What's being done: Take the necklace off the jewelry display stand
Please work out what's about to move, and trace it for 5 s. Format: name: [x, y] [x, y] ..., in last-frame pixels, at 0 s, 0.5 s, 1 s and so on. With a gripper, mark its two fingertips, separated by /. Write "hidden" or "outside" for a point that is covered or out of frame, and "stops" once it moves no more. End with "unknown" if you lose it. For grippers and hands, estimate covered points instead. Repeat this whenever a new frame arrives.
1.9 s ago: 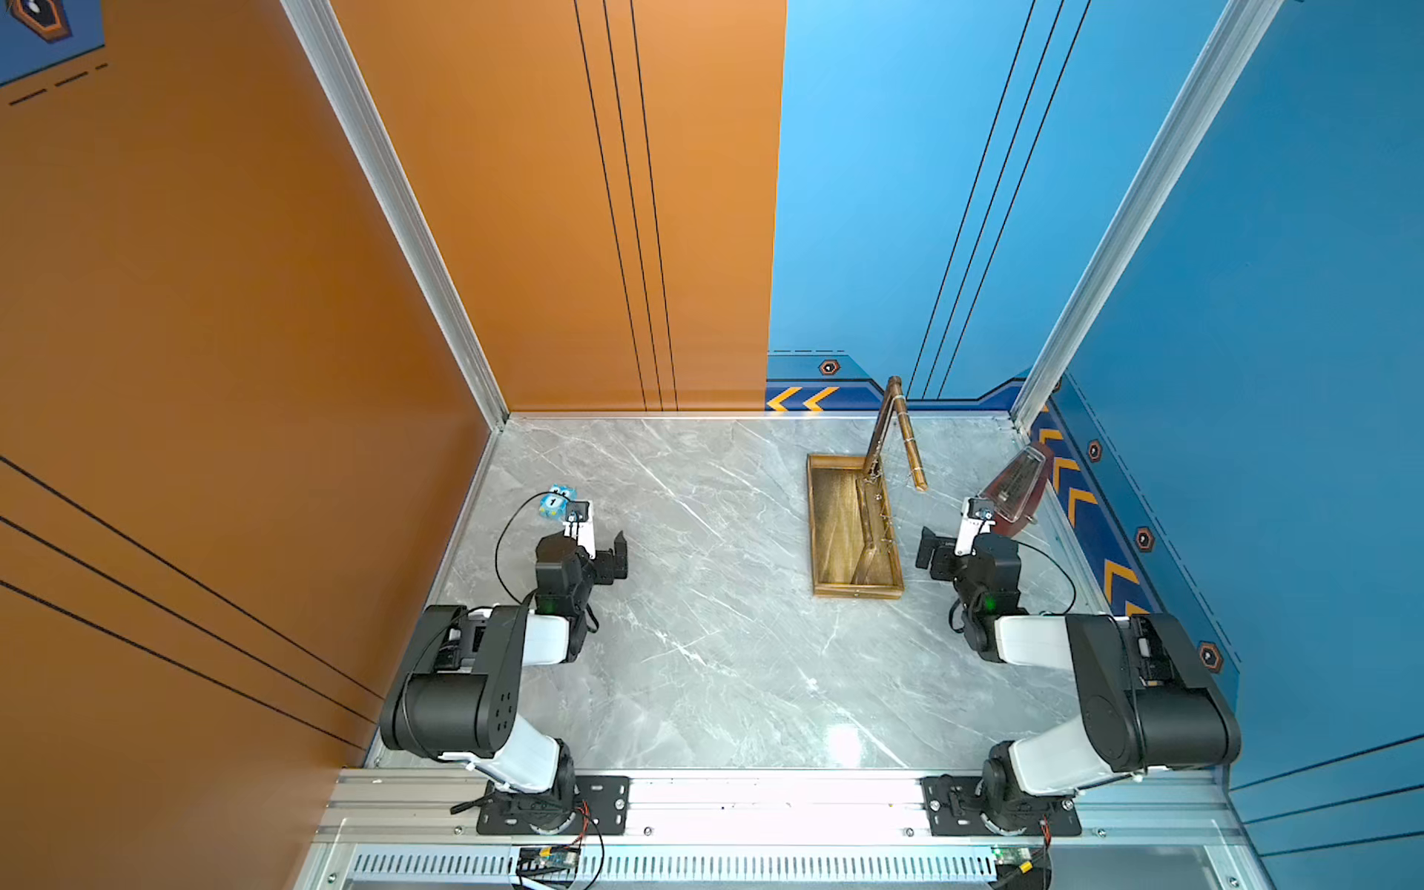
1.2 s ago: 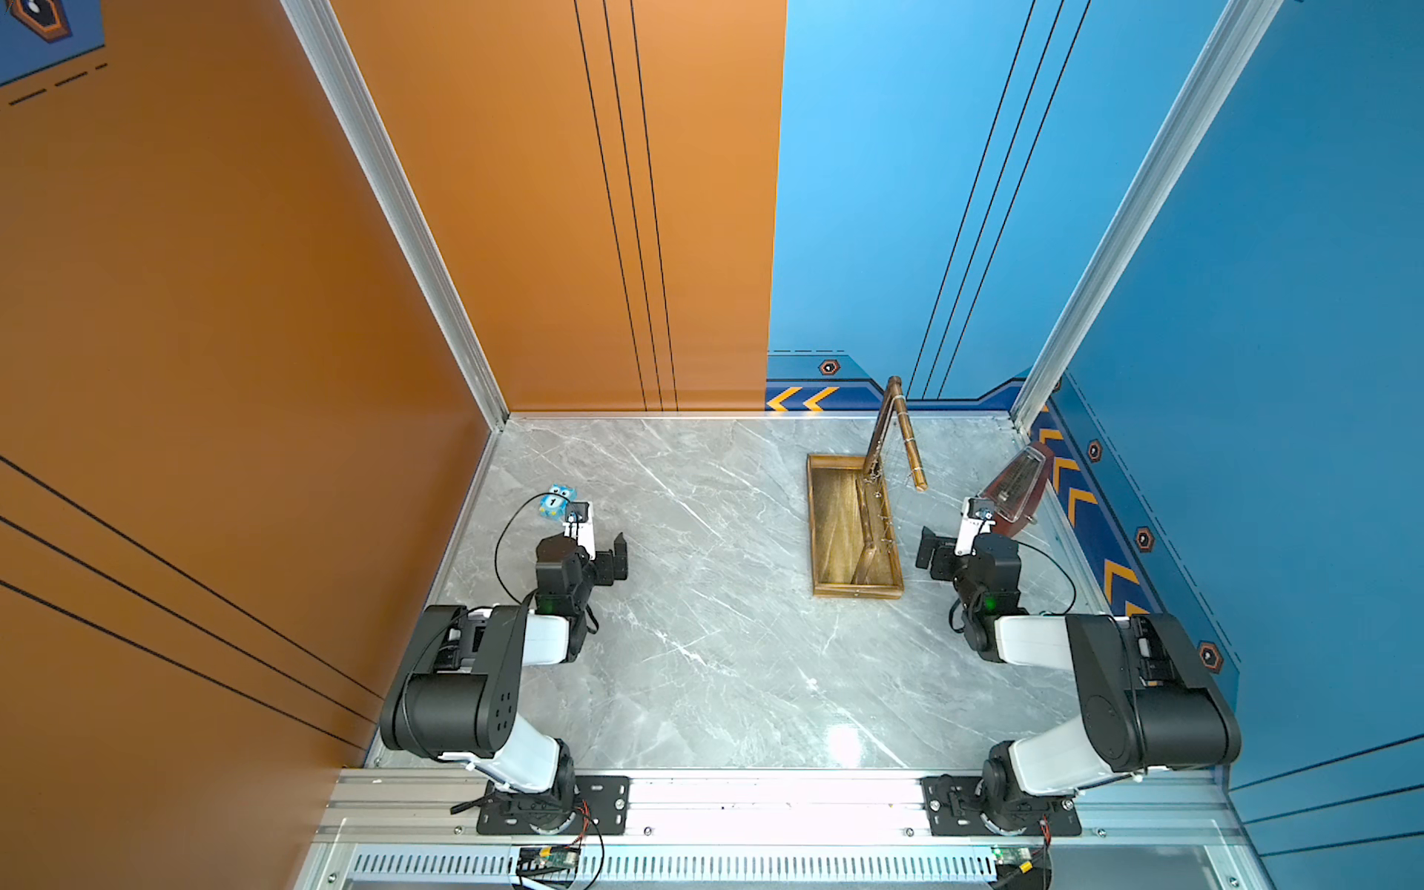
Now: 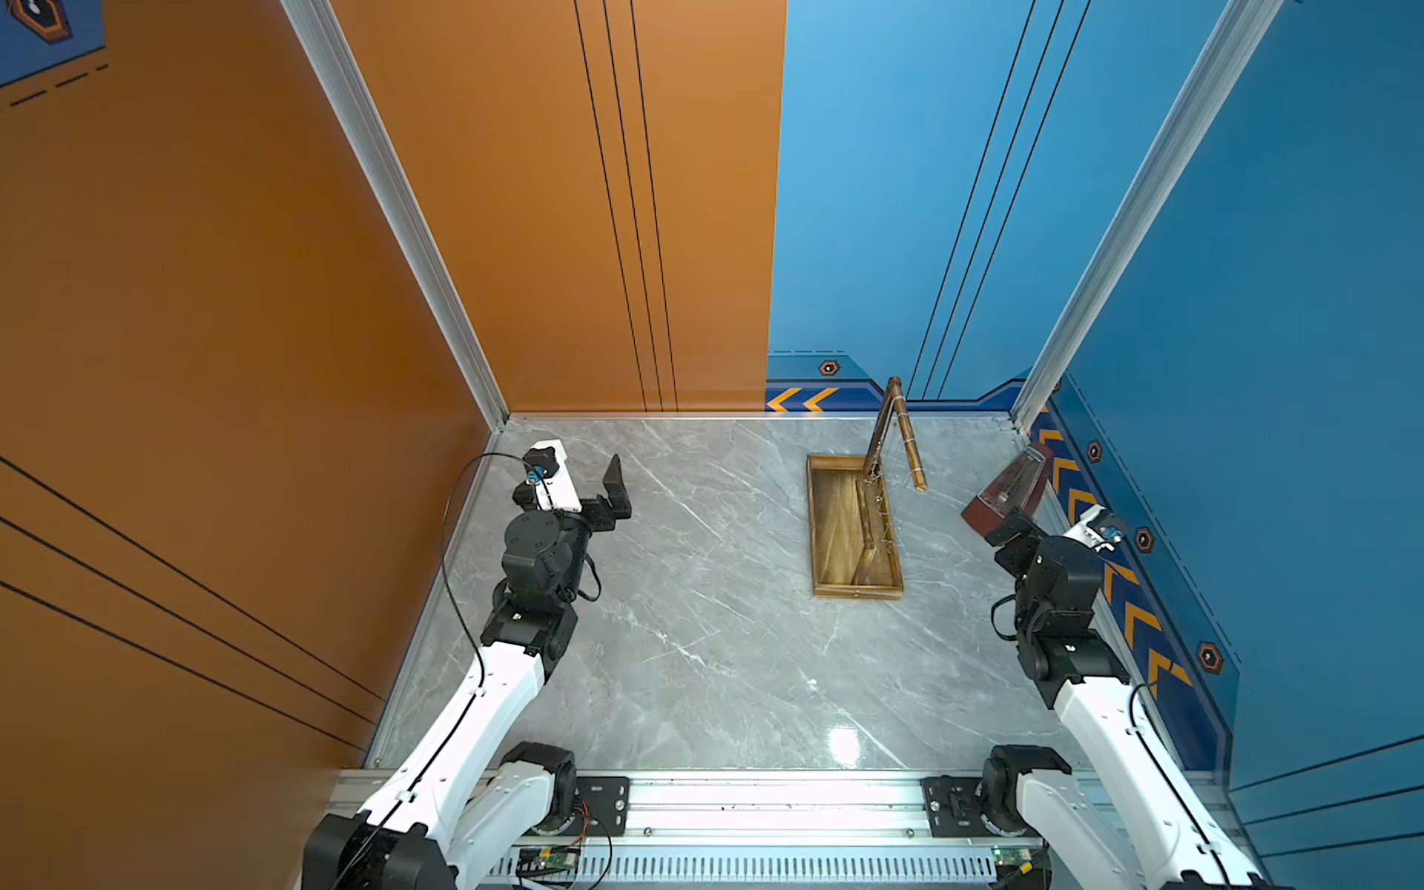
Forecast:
wooden jewelry display stand: [861, 507] [861, 507] [861, 507] [861, 507] [861, 507] [861, 507] [861, 507] [847, 509] [788, 527] [759, 535] [754, 536]
robot's left gripper: [554, 463]/[616, 458] [633, 472]/[690, 476] [674, 503]/[732, 515] [653, 514]/[708, 507] [656, 514]/[710, 508] [658, 515]/[712, 509] [658, 515]/[713, 509] [658, 515]/[712, 509] [636, 515]/[688, 503] [638, 518]/[677, 499] [676, 488]/[711, 474]
robot's right gripper: [1013, 508]/[1064, 548] [995, 505]/[1038, 535] [861, 441]/[922, 440] [830, 492]/[871, 486] [847, 508]/[879, 504] [850, 521]/[877, 517] [857, 524]/[870, 522] [855, 525]/[864, 523] [806, 542]/[814, 538] [779, 551]/[789, 542] [749, 547]/[787, 519]

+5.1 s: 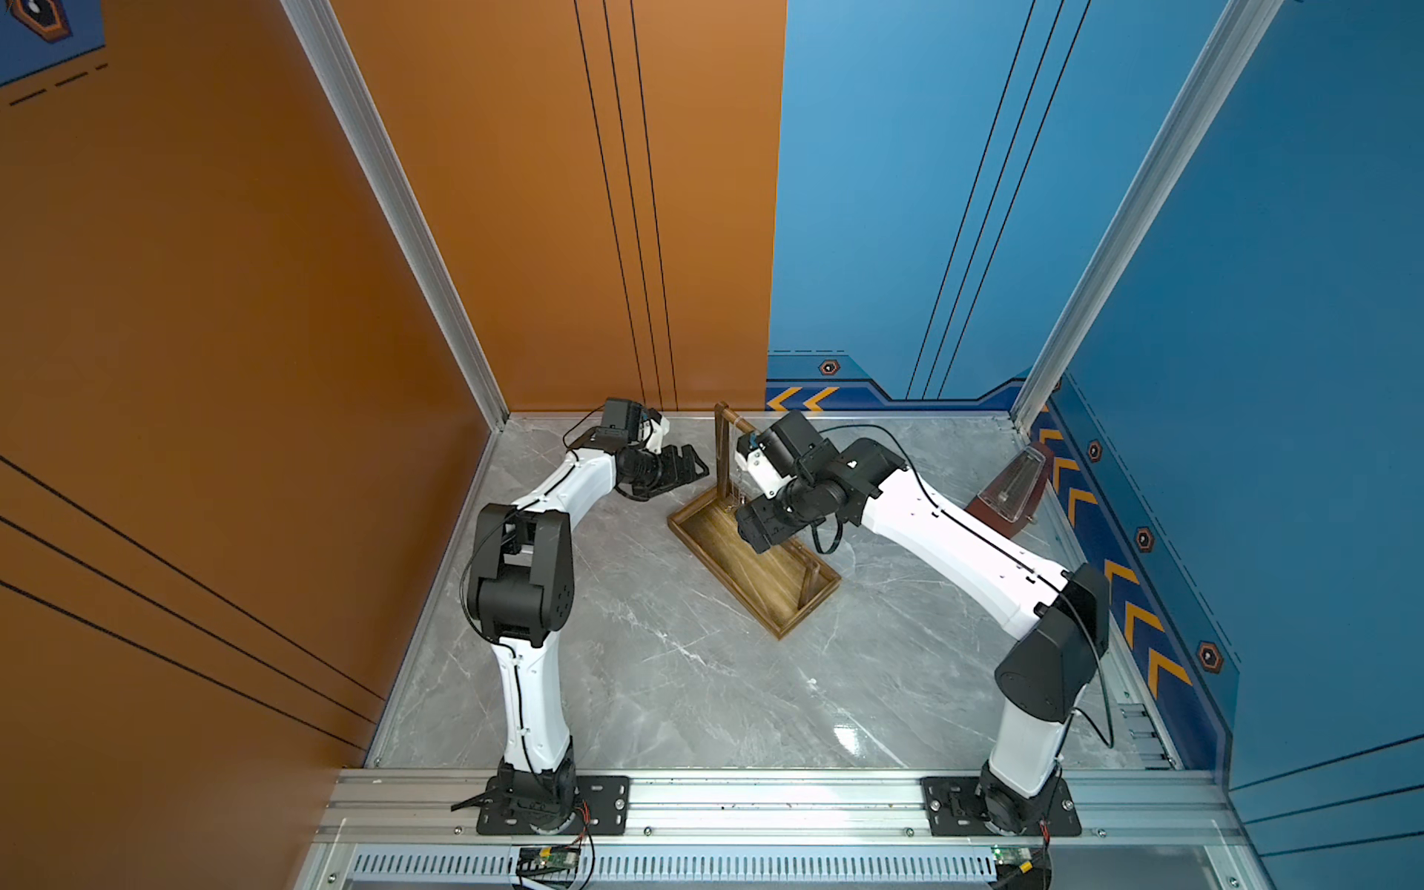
wooden jewelry display stand: [754, 536] [754, 536] [754, 536] [757, 539] [760, 533] [760, 521] [741, 501] [748, 503] stops
thin silver chain necklace: hidden [803, 510] [803, 510] [809, 511] [809, 497] [803, 474] [773, 450] [786, 452] stops
robot's left gripper: [673, 484]/[708, 471] [667, 491]/[698, 480] [675, 509]/[702, 499] [685, 511]/[709, 502] [689, 533]/[713, 522] [682, 549]/[711, 532] [664, 541]/[689, 520] [668, 537]/[693, 515] [668, 547]/[696, 518] [635, 523]/[671, 490] [627, 497]/[674, 479]
robot's right gripper: [742, 533]/[785, 507] [860, 551]/[896, 567] [851, 590]/[868, 614] [821, 576]/[834, 596] [842, 575]/[850, 588] [840, 525]/[851, 538] [814, 493]/[825, 505] [816, 491]/[838, 513] [827, 485]/[855, 513] [863, 451]/[893, 479] [919, 463]/[949, 487]

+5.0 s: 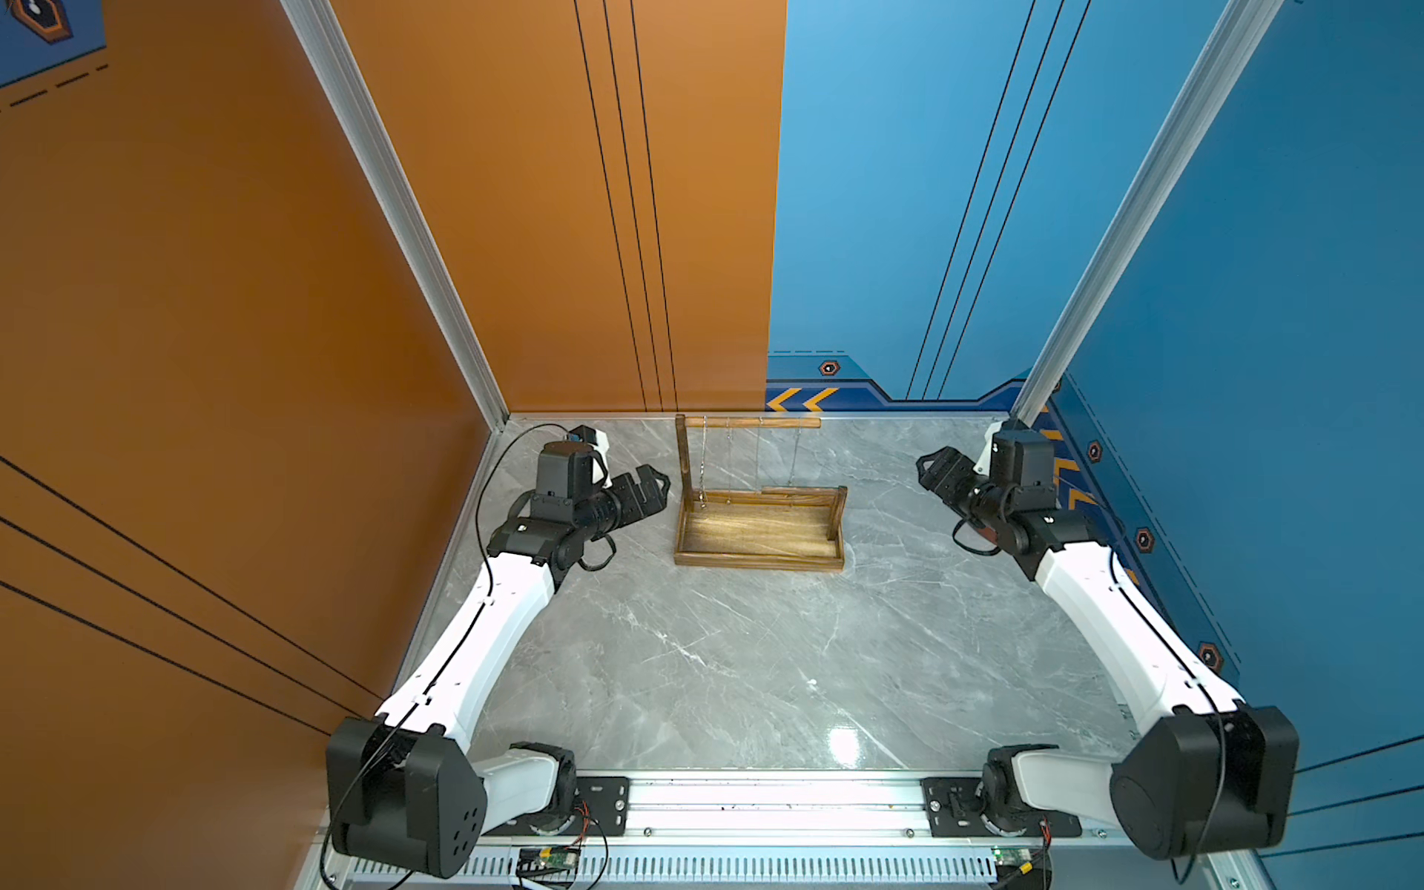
thin silver chain necklace: [794, 458] [794, 458] [794, 458] [794, 458] [794, 456] [794, 456] [797, 457] [811, 458] [826, 457] [841, 456] [859, 445]
robot's left gripper: [621, 500]/[667, 481] [687, 496]/[739, 500] [662, 497]/[716, 498] [658, 497]/[712, 496] [656, 497]/[710, 494] [656, 497]/[710, 494] [656, 497]/[710, 494] [657, 498]/[710, 494] [657, 498]/[710, 494] [657, 497]/[710, 494] [644, 491]/[700, 492]
robot's right gripper: [919, 459]/[950, 484] [835, 489]/[858, 493] [802, 453]/[819, 458] [792, 428]/[807, 433] [792, 428]/[802, 431] [797, 428]/[798, 429] [802, 425]/[803, 425] [820, 416]/[821, 417] [834, 414]/[835, 415] [853, 404]/[854, 405] [874, 389]/[875, 389]

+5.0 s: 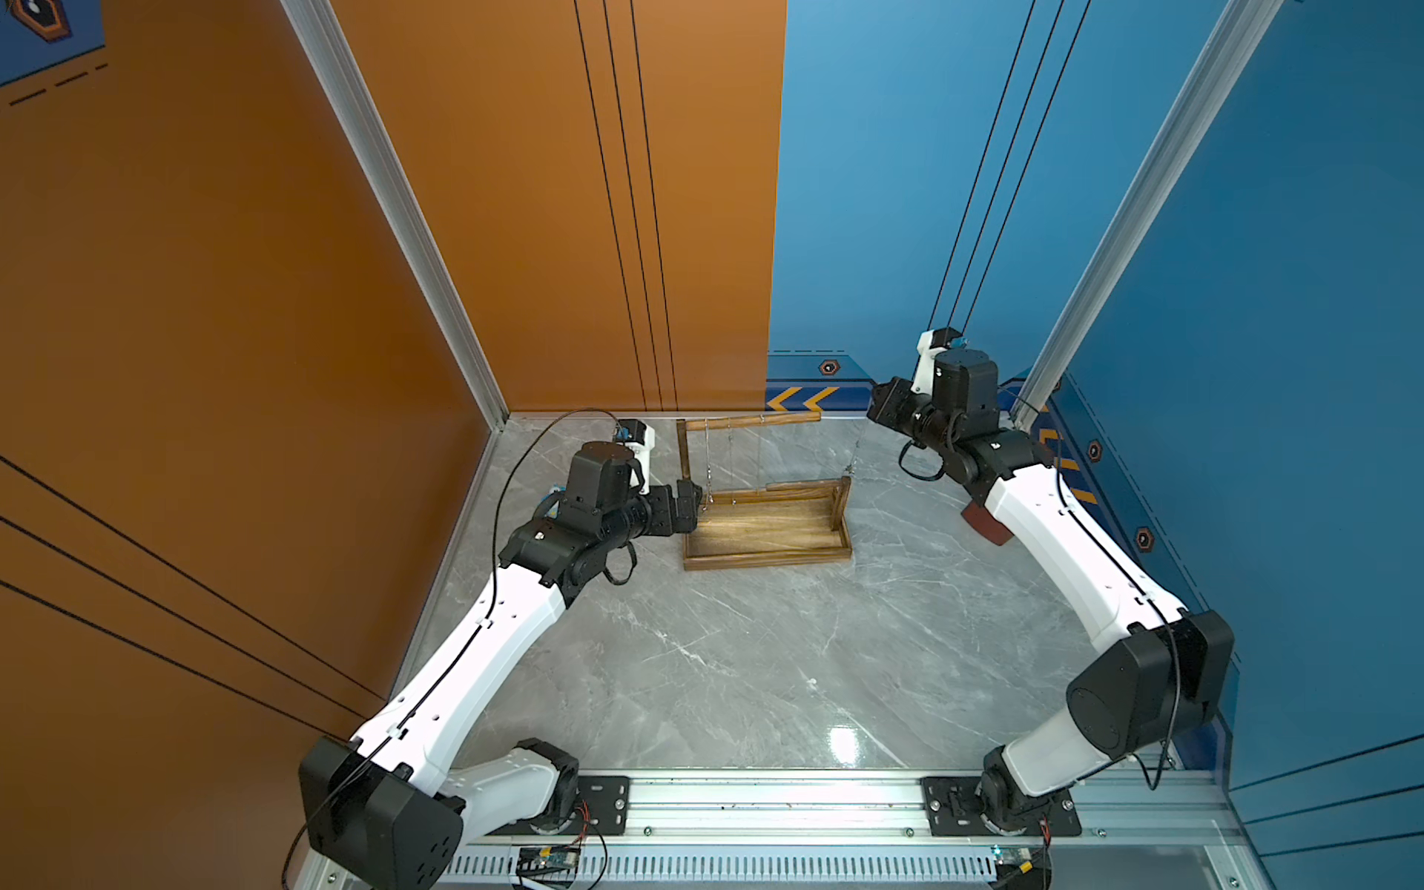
thin silver chain necklace: [859, 445] [894, 438] [909, 459] [893, 494] [888, 515] stops
robot's left gripper: [644, 491]/[700, 492] [634, 488]/[693, 493] [725, 500]/[768, 530] [812, 507]/[849, 547] [849, 495]/[884, 537] [869, 512]/[895, 549] [876, 525]/[894, 553] [879, 535]/[890, 550] [883, 541]/[897, 561] [888, 553]/[895, 562] [874, 556]/[875, 557]
robot's right gripper: [874, 389]/[875, 389] [911, 373]/[911, 373] [919, 405]/[920, 406] [900, 453]/[900, 453] [897, 473]/[898, 473] [897, 480]/[898, 480] [895, 480]/[896, 480] [896, 480]/[897, 480] [899, 478]/[900, 478] stops

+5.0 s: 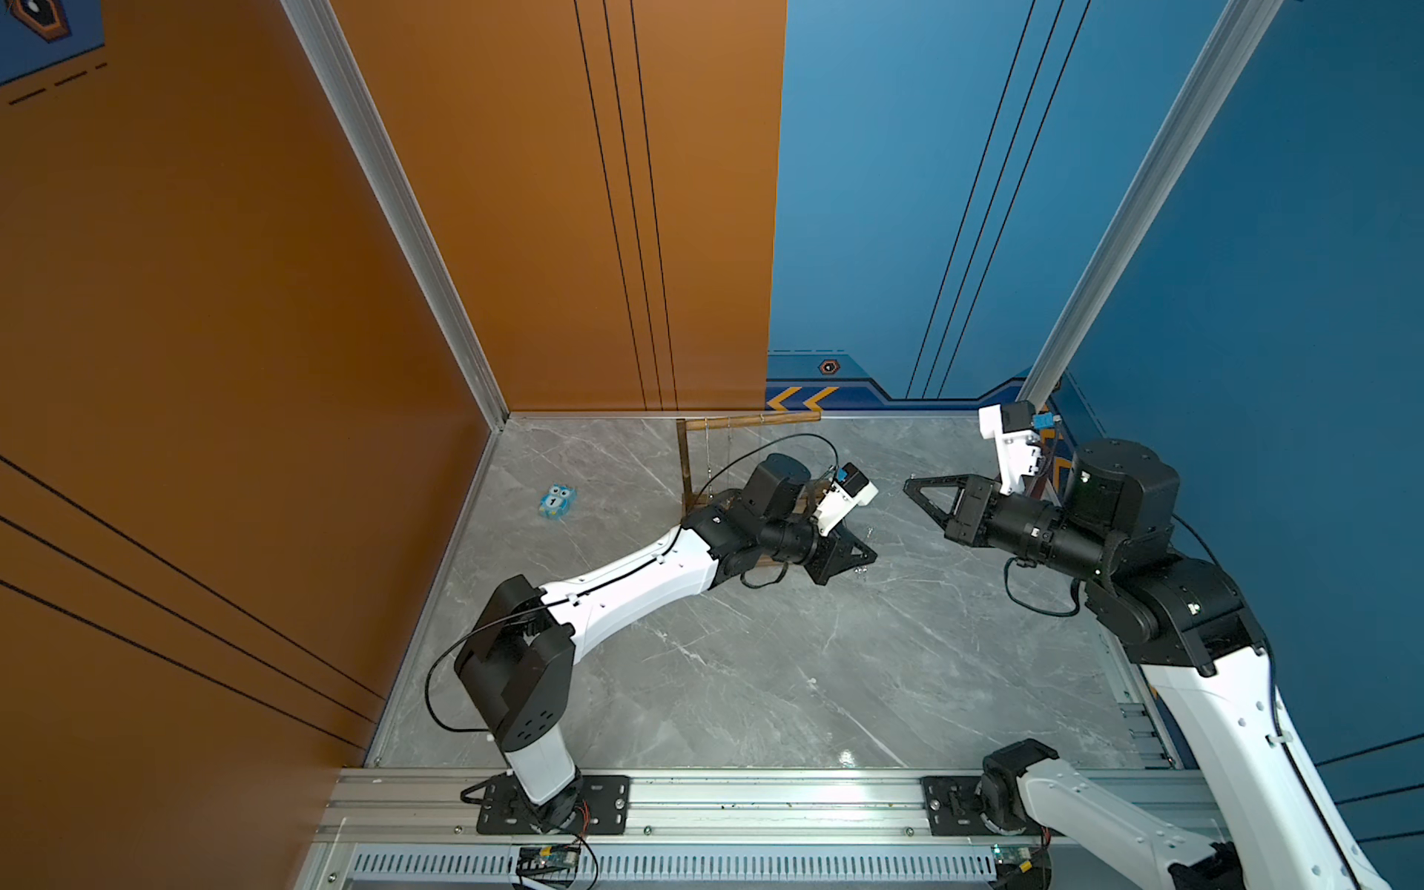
thin silver chain necklace: [888, 525] [854, 541] [778, 578] [726, 617] [695, 639] [690, 644] [692, 640] [694, 636] stops
robot's left gripper: [874, 556]/[875, 557] [831, 572]/[832, 573] [763, 624]/[764, 625] [708, 667]/[710, 667] [696, 703]/[697, 702] [690, 701]/[691, 700] [686, 708]/[693, 704] [685, 709]/[695, 703] [676, 704]/[691, 693] stops
robot's right gripper: [906, 485]/[907, 485] [878, 501]/[879, 502] [795, 525]/[796, 525] [735, 556]/[736, 556] [702, 582]/[703, 582] [696, 589]/[697, 589] [698, 580]/[699, 580] [693, 572]/[694, 572] [694, 576]/[695, 576] [687, 561]/[701, 560] [687, 559]/[708, 557]

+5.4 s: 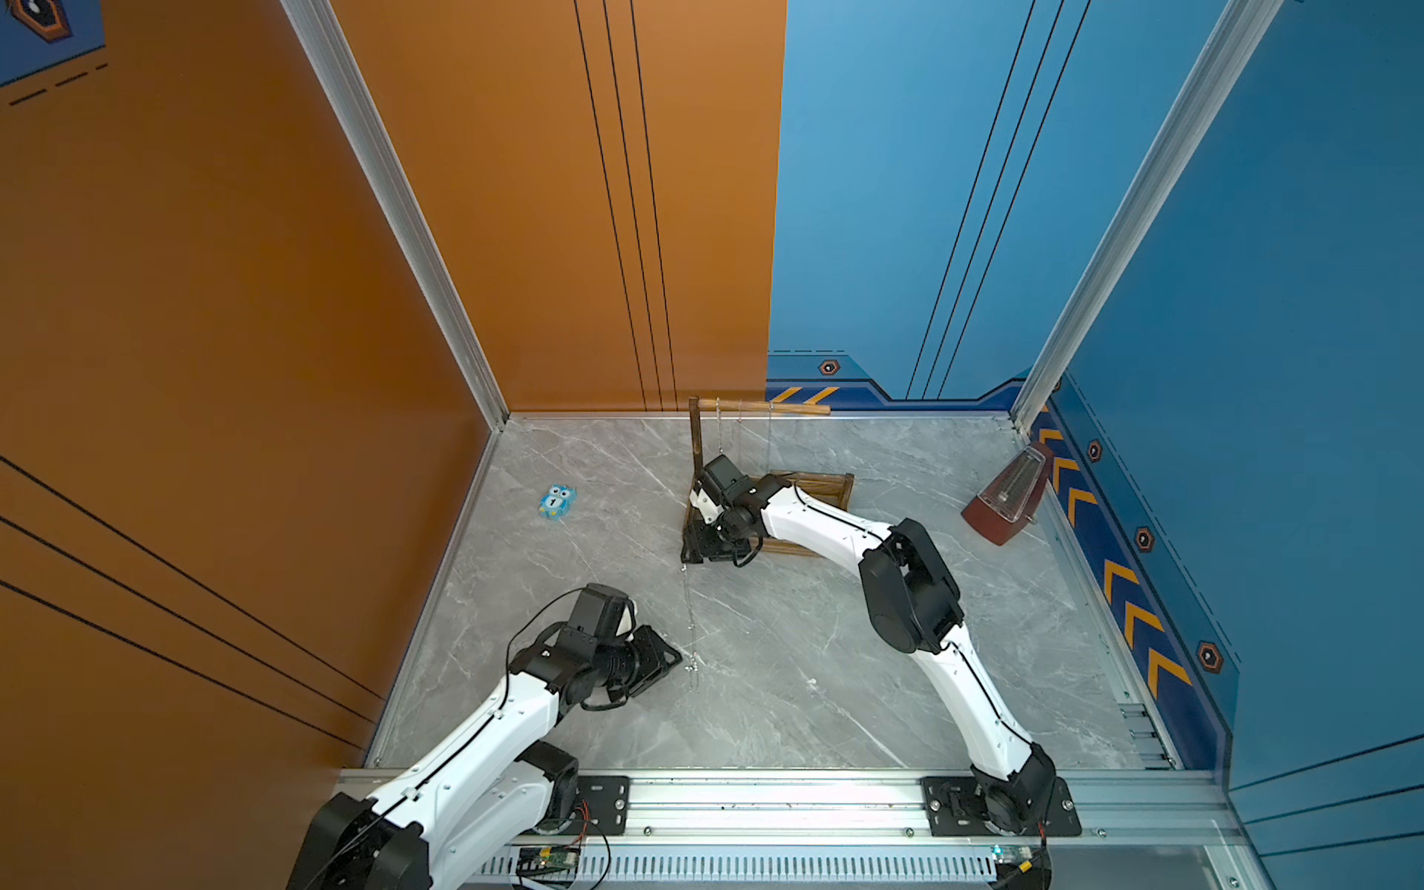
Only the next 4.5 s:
robot's left gripper: [667, 669]/[680, 658] [675, 601]/[679, 598] [687, 573]/[688, 573] [687, 567]/[687, 567] [683, 566]/[684, 566] [689, 564]/[690, 564] [694, 569]/[694, 568] [694, 566]/[695, 566] [688, 573]/[693, 569] [685, 577]/[696, 570]

